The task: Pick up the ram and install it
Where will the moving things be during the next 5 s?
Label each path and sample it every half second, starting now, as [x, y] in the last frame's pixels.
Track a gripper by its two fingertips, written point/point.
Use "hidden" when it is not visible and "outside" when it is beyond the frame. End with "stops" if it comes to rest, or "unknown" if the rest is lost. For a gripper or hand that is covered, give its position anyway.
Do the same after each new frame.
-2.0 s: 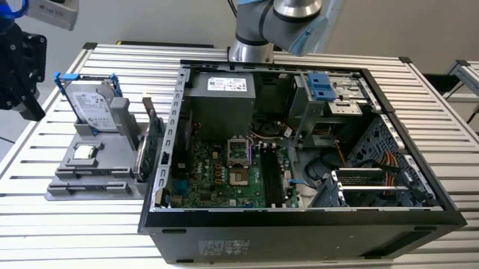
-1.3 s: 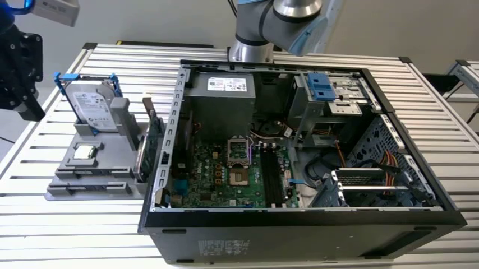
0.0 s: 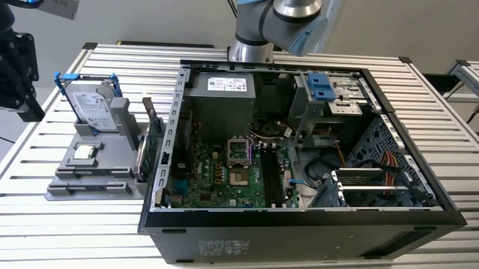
gripper: [35, 119]/[35, 119] [35, 119]/[35, 119] [35, 119]/[35, 119] [35, 119]/[35, 119] [39, 91]/[19, 136] [39, 91]/[20, 136] [39, 91]/[20, 136] [41, 92]/[19, 137] [44, 94]/[21, 139] stops

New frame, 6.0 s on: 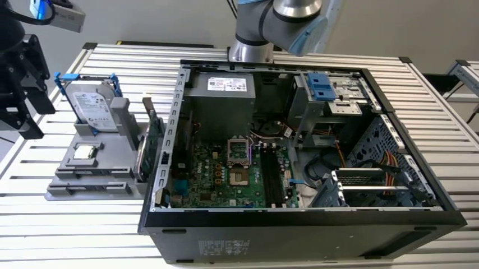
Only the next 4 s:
gripper: [48, 99]/[25, 144] [51, 101]/[28, 146] [53, 104]/[31, 148] [55, 105]/[32, 150] [57, 108]/[34, 152] [59, 110]/[36, 154] stops

